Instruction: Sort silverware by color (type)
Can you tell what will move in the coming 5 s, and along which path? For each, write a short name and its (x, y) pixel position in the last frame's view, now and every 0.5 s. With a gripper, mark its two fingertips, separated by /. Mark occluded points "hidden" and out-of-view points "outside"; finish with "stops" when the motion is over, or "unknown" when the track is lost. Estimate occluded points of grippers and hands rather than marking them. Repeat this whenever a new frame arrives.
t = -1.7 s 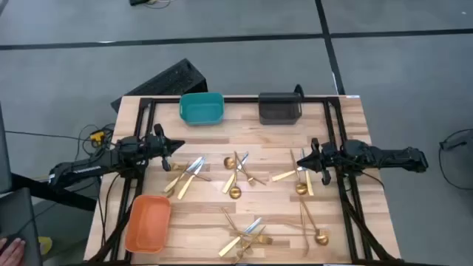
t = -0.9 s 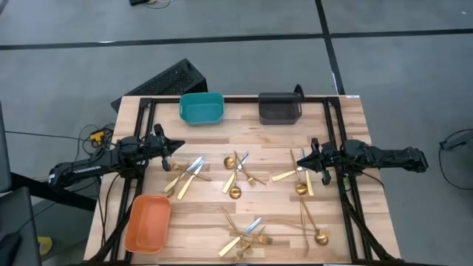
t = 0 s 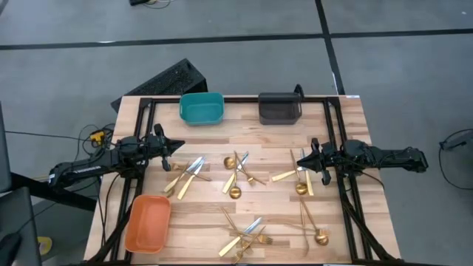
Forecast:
robot's right gripper: (297, 165)/(297, 163) (297, 165)/(297, 163) (297, 165)/(297, 163) (297, 165)/(297, 163) (304, 146)/(304, 144) (306, 146)/(306, 144) (300, 138)/(301, 136) (301, 133)/(302, 132) (307, 125)/(308, 124) (302, 136)/(304, 135) (297, 136)/(298, 135)

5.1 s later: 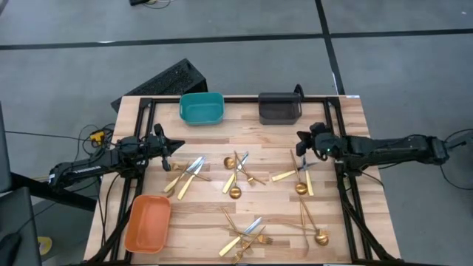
gold-handled knife: (307, 172) (307, 172) (307, 172) (308, 173) (309, 173) (309, 169) (288, 124) (279, 106) stops
robot's left gripper: (185, 142)/(185, 142) (185, 142)/(185, 142) (185, 142)/(185, 142) (190, 154)/(190, 154) (190, 149)/(190, 149) (186, 140)/(186, 140) (184, 136)/(184, 136) (185, 138)/(185, 138) (187, 142)/(187, 142) (192, 149)/(192, 149) (200, 149)/(202, 153)
robot's right gripper: (297, 132)/(298, 132) (304, 153)/(309, 150) (302, 161)/(308, 157) (306, 171)/(311, 167) (307, 175)/(312, 172) (307, 167)/(308, 166) (287, 116)/(287, 114) (280, 107)/(281, 102) (278, 117)/(282, 110) (287, 167)/(287, 160) (290, 178)/(289, 170)

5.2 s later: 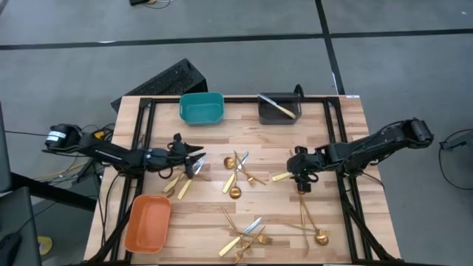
gold-handled knife: (293, 172) (284, 161) (274, 150) (265, 140) (259, 139) (258, 137) (255, 140) (258, 139) (260, 138) (257, 139) (254, 140)
robot's left gripper: (204, 148)/(206, 153) (217, 148)/(219, 154) (228, 142)/(230, 147) (248, 142)/(249, 148) (258, 141)/(259, 147) (259, 136)/(260, 141) (258, 138)/(258, 138) (252, 142)/(252, 142) (247, 143)/(247, 143) stops
robot's right gripper: (290, 179)/(289, 170) (290, 178)/(290, 172) (274, 157)/(275, 155) (262, 138)/(263, 136) (258, 140)/(259, 137) (255, 139)/(256, 136) (254, 140)/(254, 137) (258, 139)/(260, 137) (274, 141)/(276, 139) (277, 142)/(281, 134) (263, 145)/(266, 137)

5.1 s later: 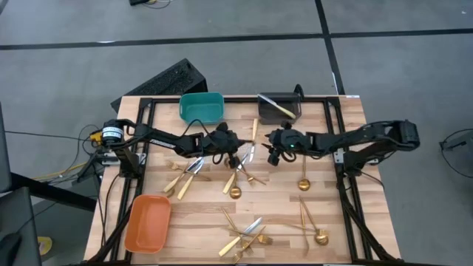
gold-handled knife: (253, 140) (253, 140) (268, 150) (280, 163) (280, 162) (280, 151) (281, 126) (283, 102) (276, 100) stops
robot's left gripper: (245, 142)/(245, 142) (237, 137)/(238, 138) (233, 135)/(234, 137) (235, 137)/(236, 139) (237, 141)/(238, 143) (232, 140)/(233, 142) (229, 135)/(230, 137) (218, 136)/(219, 138) (219, 143)/(221, 148) (232, 150)/(233, 155) (213, 164)/(215, 169)
robot's right gripper: (261, 144)/(265, 136) (249, 134)/(251, 128) (263, 147)/(265, 142) (276, 157)/(275, 152) (283, 160)/(278, 155) (283, 159)/(281, 157) (276, 135)/(276, 133) (283, 105)/(284, 103) (277, 115)/(281, 109) (267, 157)/(268, 151) (260, 169)/(260, 164)

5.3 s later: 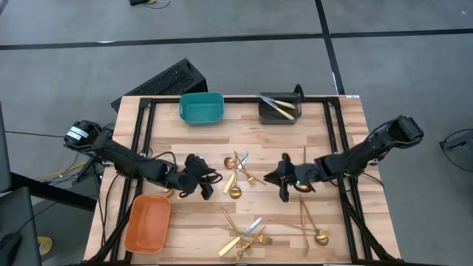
gold spoon: (243, 171) (243, 171) (243, 171) (243, 168) (243, 166) (230, 146) (209, 115) (200, 105) (198, 108) (198, 112) (198, 115)
gold spoon: (236, 178) (236, 178) (236, 178) (236, 177) (236, 176) (239, 178) (244, 183) stops
gold fork: (245, 169) (245, 169) (245, 169) (247, 168) (250, 166) (253, 165) (257, 165) stops
robot's left gripper: (216, 171)/(219, 175) (229, 166)/(232, 170) (225, 153)/(229, 157) (223, 155)/(226, 159) (228, 159)/(229, 159) (212, 140)/(212, 140) (188, 104)/(188, 104) (178, 95)/(178, 95) (181, 101)/(182, 101) (189, 97)/(195, 100) (219, 131)/(223, 137)
robot's right gripper: (264, 180)/(264, 178) (265, 178)/(266, 176) (268, 175)/(269, 173) (268, 176)/(269, 174) (269, 178)/(270, 177) (272, 186)/(272, 184) (272, 184)/(273, 182) (280, 173)/(280, 171) (283, 174)/(283, 172) (295, 170)/(296, 169) (303, 172)/(305, 170)

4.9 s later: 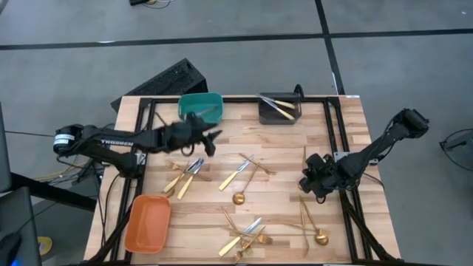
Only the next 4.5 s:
gold spoon: (304, 171) (300, 173) (289, 176) (281, 177) (281, 181) (278, 174) (266, 158) (247, 154) (244, 150) (246, 144)
gold fork: (258, 165) (258, 165) (257, 165) (256, 166) (256, 166) (258, 162) (262, 151) stops
robot's left gripper: (218, 125)/(222, 130) (224, 149)/(228, 154) (242, 159)/(244, 165) (247, 165)/(249, 171) (244, 166)/(246, 173) (241, 162)/(243, 169) (246, 164)/(248, 171) (247, 166)/(249, 174) (244, 160)/(247, 167) (245, 154)/(245, 154)
robot's right gripper: (302, 171)/(304, 170) (302, 170)/(309, 167) (278, 162)/(278, 162) (278, 176)/(279, 171) (290, 187)/(291, 181) (286, 173)/(286, 172) (269, 161)/(270, 160) (247, 160)/(247, 159) (243, 157)/(244, 156) (244, 151)/(245, 149)

